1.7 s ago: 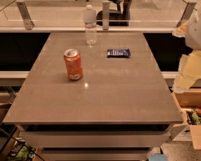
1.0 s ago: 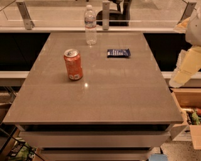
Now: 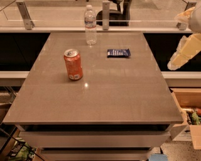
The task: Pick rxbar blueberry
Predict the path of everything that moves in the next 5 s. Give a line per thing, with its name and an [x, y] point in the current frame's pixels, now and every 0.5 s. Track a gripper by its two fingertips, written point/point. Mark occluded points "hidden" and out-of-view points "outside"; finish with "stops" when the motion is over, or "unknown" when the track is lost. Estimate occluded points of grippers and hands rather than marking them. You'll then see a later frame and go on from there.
robot gripper: [171, 67]/[176, 18] [172, 61]/[176, 15] [169, 59]/[173, 17] [164, 60]/[169, 21] [160, 60]/[166, 24] [158, 60]/[163, 25] [156, 58]/[161, 24] [152, 56]/[157, 23] [149, 57]/[153, 25] [146, 58]/[149, 28] [143, 58]/[146, 30]

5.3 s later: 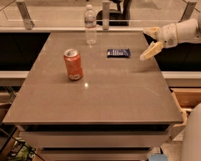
robot gripper: [142, 58]/[144, 31] [140, 58]/[141, 31] [137, 59]/[139, 32] [134, 60]/[135, 34] [131, 61]/[130, 36] [128, 61]/[128, 37] [126, 61]/[125, 37] [123, 60]/[122, 36] [120, 58]/[119, 40] [116, 54]/[115, 43] [115, 52]/[114, 45]

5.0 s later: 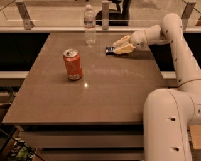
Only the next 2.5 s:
robot gripper: [115, 52]/[114, 45] [114, 49]/[114, 47] [114, 48]/[113, 46] [113, 46]/[113, 44] [113, 43]/[113, 41] [116, 39]/[115, 36]

